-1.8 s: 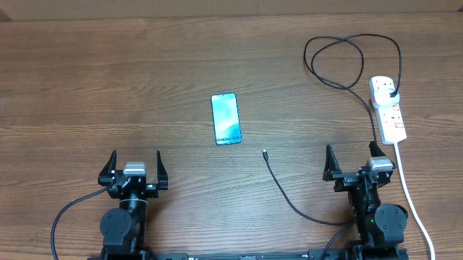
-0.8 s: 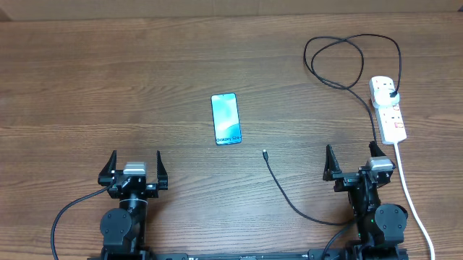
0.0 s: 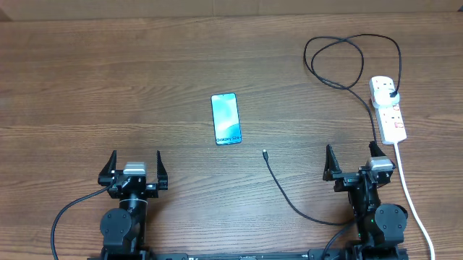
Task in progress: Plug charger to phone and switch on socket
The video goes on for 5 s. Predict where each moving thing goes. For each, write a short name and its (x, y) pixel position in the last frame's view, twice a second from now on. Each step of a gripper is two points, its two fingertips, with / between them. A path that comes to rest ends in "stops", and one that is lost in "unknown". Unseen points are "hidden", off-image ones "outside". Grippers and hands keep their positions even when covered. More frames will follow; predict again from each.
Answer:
robot's left gripper: (116, 152)/(156, 152) (116, 152)/(156, 152) (122, 149)/(163, 152) (141, 142)/(184, 161) (133, 123)/(179, 141) (171, 91)/(206, 119) (165, 91)/(205, 100) (192, 99)/(227, 109) (190, 105)/(231, 110) (201, 98)/(240, 102) (205, 110)/(240, 100)

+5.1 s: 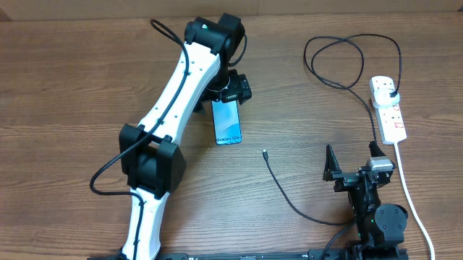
robot's left gripper: (206, 112)/(240, 102) (210, 108)/(243, 103) (212, 106)/(245, 101) (210, 108)/(242, 104) (208, 115)/(239, 112) (209, 113)/(241, 110) (209, 118)/(240, 114) stops

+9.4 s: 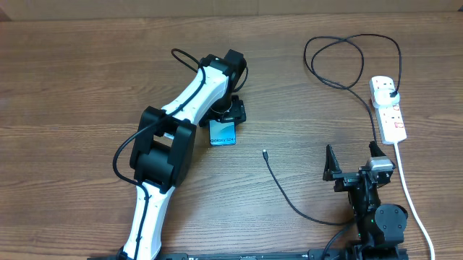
blue-screen smartphone: (222, 120) (221, 120) (221, 120) (222, 120) (222, 120) (222, 120) (222, 118) (221, 116) (228, 117) (238, 118) (246, 103)
robot's left gripper: (208, 126)/(234, 122) (206, 122)/(236, 118) (207, 122)/(234, 118) (208, 121)/(233, 118) (205, 122)/(236, 118) (206, 121)/(234, 118) (208, 122)/(232, 119) (207, 122)/(231, 119) (214, 122)/(237, 119) (230, 126)/(251, 114) (242, 111)/(255, 91)

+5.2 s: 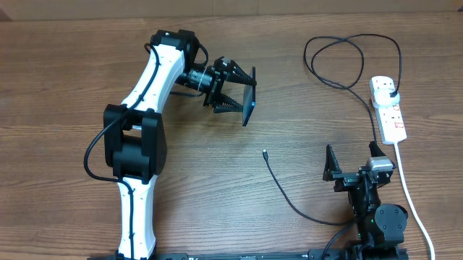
blue-screen smartphone: (250, 97) (245, 86) (239, 81) (234, 80) stops
robot's left gripper: (245, 106)/(255, 84) (243, 97)/(249, 73) (236, 91)/(239, 66) (232, 91)/(235, 65) stops
robot's right gripper: (329, 146)/(369, 141) (329, 146)/(369, 141) (329, 146)/(369, 141) (329, 146)/(369, 141) (329, 146)/(369, 141) (329, 146)/(369, 141) (329, 146)/(369, 141) (304, 161)/(328, 146) (303, 154)/(331, 150) (308, 149)/(341, 157) (299, 146)/(330, 154)

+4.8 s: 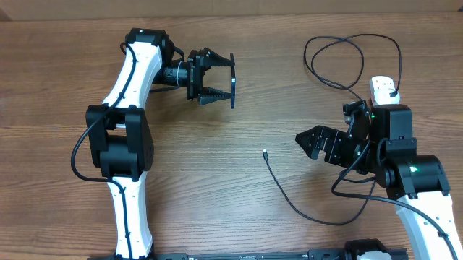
robot's right gripper: (296, 139)/(325, 145) (300, 149)/(335, 155) (281, 148)/(321, 151) (240, 133)/(276, 130) (224, 144)/(254, 130) (238, 132)/(273, 123) (256, 125)/(295, 124) stops

